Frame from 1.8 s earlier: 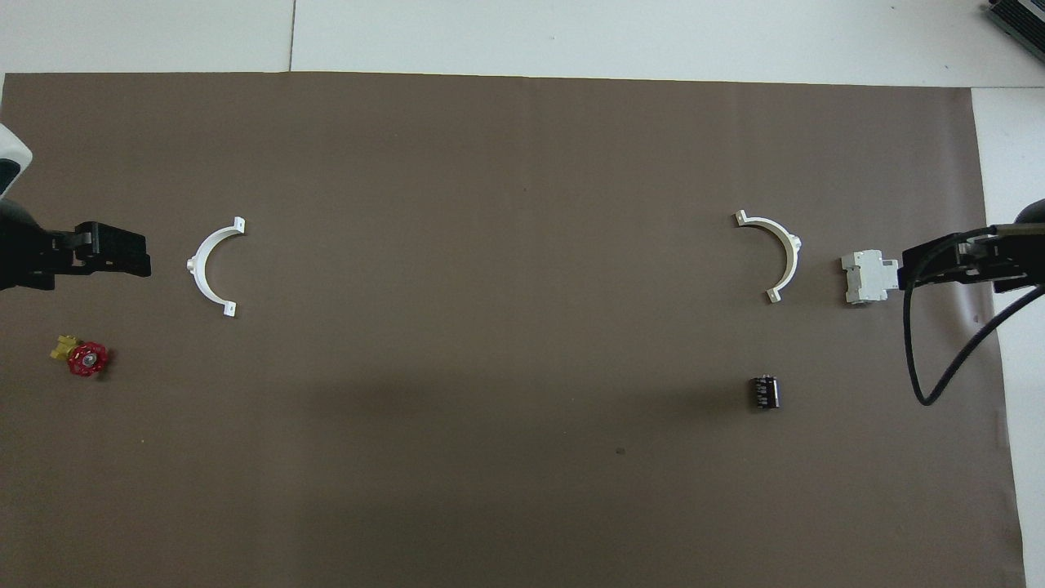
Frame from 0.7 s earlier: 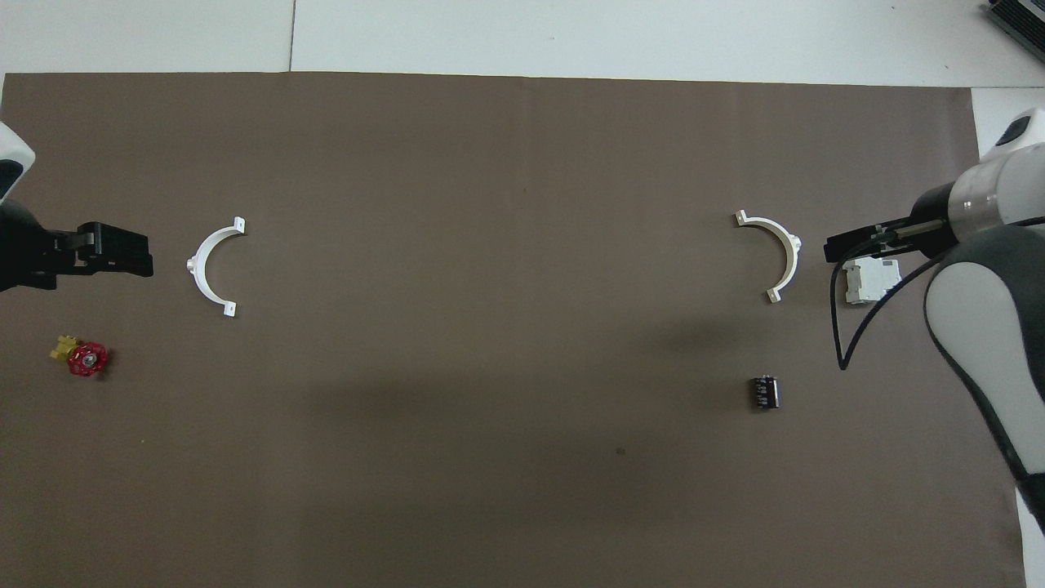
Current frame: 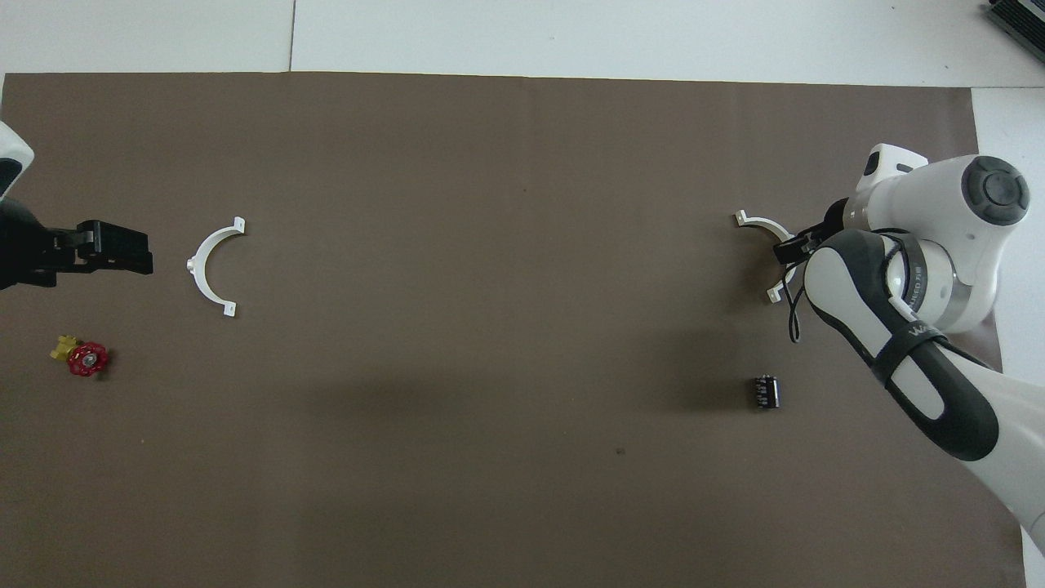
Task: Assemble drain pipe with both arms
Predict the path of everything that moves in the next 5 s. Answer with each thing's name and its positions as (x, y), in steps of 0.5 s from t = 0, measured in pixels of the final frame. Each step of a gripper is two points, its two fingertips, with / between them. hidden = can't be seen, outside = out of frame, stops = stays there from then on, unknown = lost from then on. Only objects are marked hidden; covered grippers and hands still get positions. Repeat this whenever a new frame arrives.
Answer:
white half-ring pipe clamp: (771, 256) (771, 256) (760, 252) (687, 252) (598, 269) (550, 286) (531, 296) stops
robot's left gripper: (141, 261)/(49, 274) (141, 260)/(49, 274) (141, 260)/(49, 273) (142, 260)/(51, 273) (142, 260)/(51, 273) (143, 261)/(52, 274) (149, 263)/(57, 275) (151, 262)/(61, 274) (155, 263)/(66, 275) (166, 264)/(83, 277) (175, 255)/(104, 271)
robot's right gripper: (829, 223)/(782, 249) (817, 235)/(777, 258) (795, 241)/(784, 246) (727, 238)/(715, 240) (615, 276)/(602, 276) (573, 289)/(560, 289) (554, 300)/(542, 299) (558, 299)/(546, 299) (566, 298)/(535, 298) (624, 268)/(562, 263) (818, 255)/(743, 248)

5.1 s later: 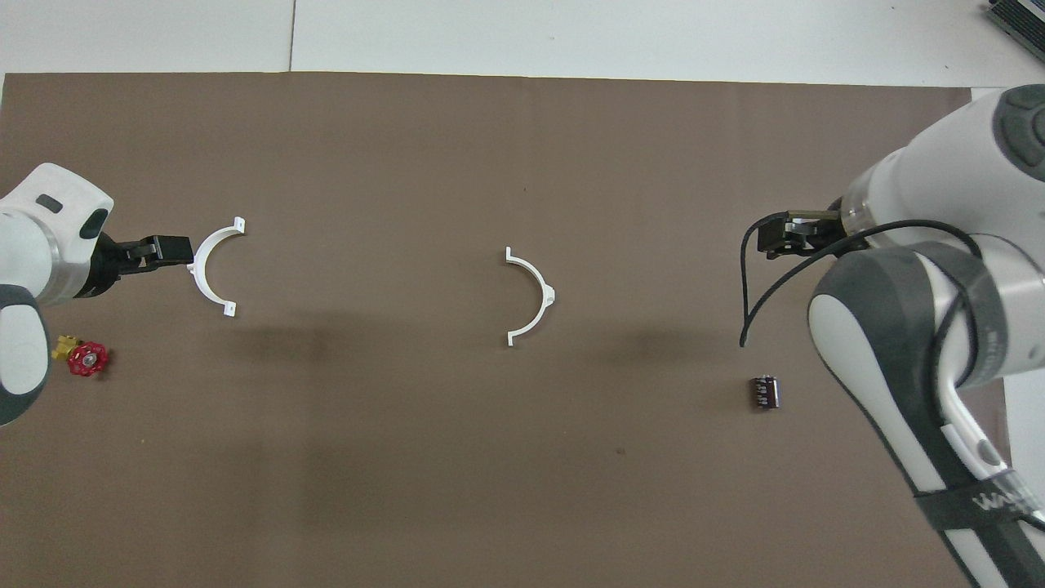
white half-ring pipe clamp: (215, 266) (215, 266) (215, 266) (215, 266) (218, 265) (247, 250) (324, 241) (408, 252) (469, 263) (472, 275) (478, 289)
robot's left gripper: (182, 252)/(113, 268) (188, 250)/(127, 270) (219, 258)/(165, 280) (221, 260)/(167, 283) (215, 270)/(191, 280) (212, 266)/(208, 267) (319, 256)/(315, 258) (419, 283)/(415, 286) (464, 280)/(461, 283) (462, 287)/(459, 289) (465, 302)/(461, 304)
robot's right gripper: (847, 257)/(771, 251) (959, 280)/(874, 273) (1019, 294)/(930, 282) (1036, 289)/(940, 285) (1024, 286)/(930, 282) stops

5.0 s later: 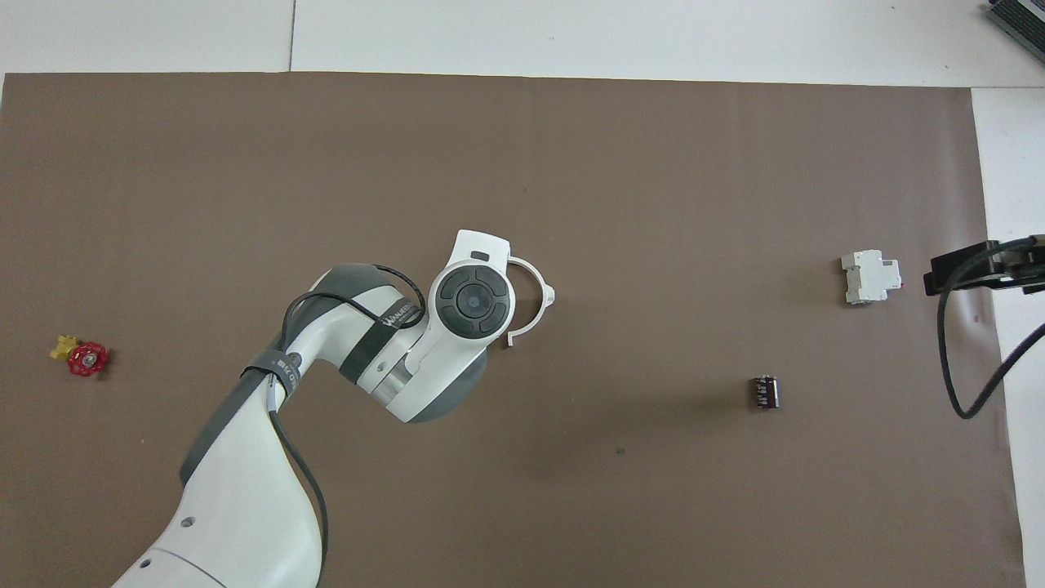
robot's left gripper: (465, 302)/(461, 305) (471, 308)/(467, 310) (473, 311)/(470, 313) (475, 310)/(471, 313) (476, 310)/(472, 312) (490, 302)/(458, 320) (480, 285)/(430, 313) (327, 244)/(257, 265) (173, 243)/(96, 255) (143, 237)/(62, 248) (176, 239)/(95, 248)
robot's right gripper: (1026, 282)/(933, 284) (1026, 282)/(933, 284) (1026, 282)/(933, 284) (1026, 282)/(933, 284) (1026, 282)/(933, 284) (1026, 282)/(933, 284) (1026, 282)/(933, 284) (1025, 282)/(932, 284) (1001, 283)/(908, 283) (1002, 281)/(907, 282) outside/(954, 285)

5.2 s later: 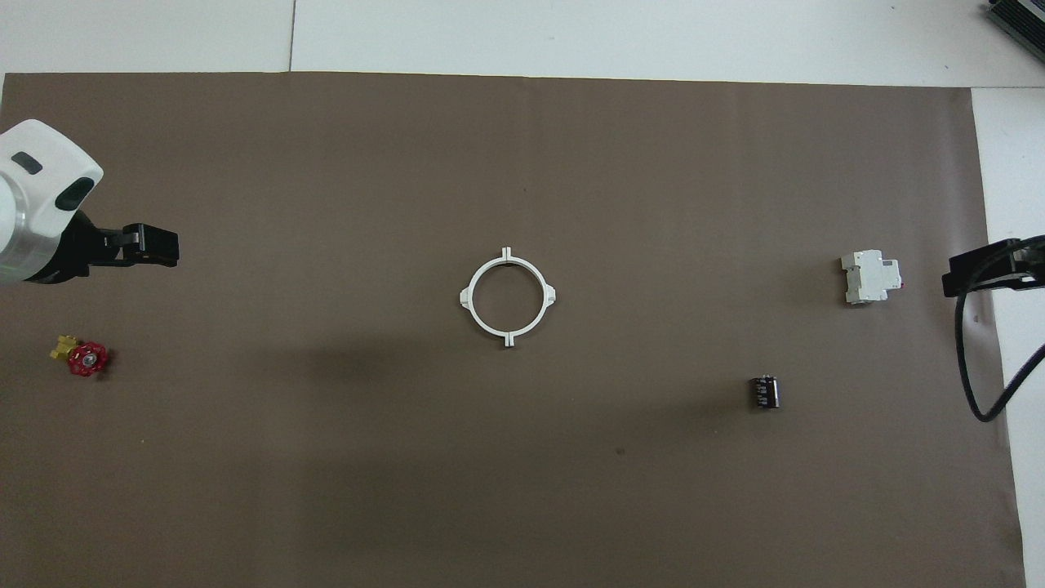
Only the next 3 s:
robot's left gripper: (163, 257)/(79, 267) (159, 297)/(75, 309) (139, 285)/(54, 293) (104, 312)/(11, 320) (92, 315)/outside stops

